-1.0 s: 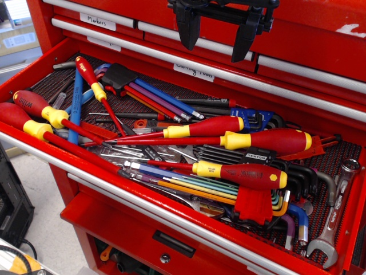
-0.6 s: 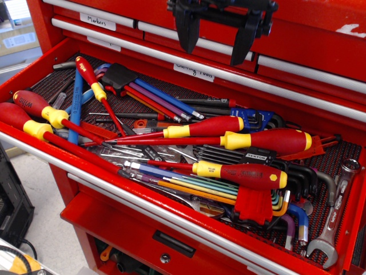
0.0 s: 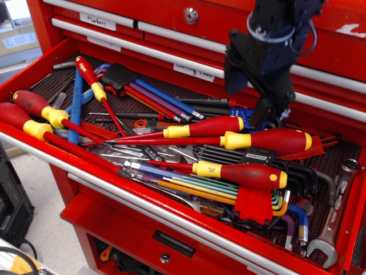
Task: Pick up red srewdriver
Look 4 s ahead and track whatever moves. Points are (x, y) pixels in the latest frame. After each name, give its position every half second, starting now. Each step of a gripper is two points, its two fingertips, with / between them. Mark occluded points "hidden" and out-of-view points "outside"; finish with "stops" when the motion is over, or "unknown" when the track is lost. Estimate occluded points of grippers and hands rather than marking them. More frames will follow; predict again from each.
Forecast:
large red and yellow screwdriver: (243, 141) (243, 141) (243, 141) (243, 141) (244, 141) (239, 138) (243, 129) (240, 79) (229, 20)
black robot gripper: (232, 94)/(255, 127) (254, 106)/(272, 139) (263, 117)/(279, 147) (271, 130)/(287, 156) (278, 140)/(295, 162) (281, 135)/(291, 157) (286, 119)/(297, 142) (279, 59)/(291, 81) (273, 0)/(285, 15)

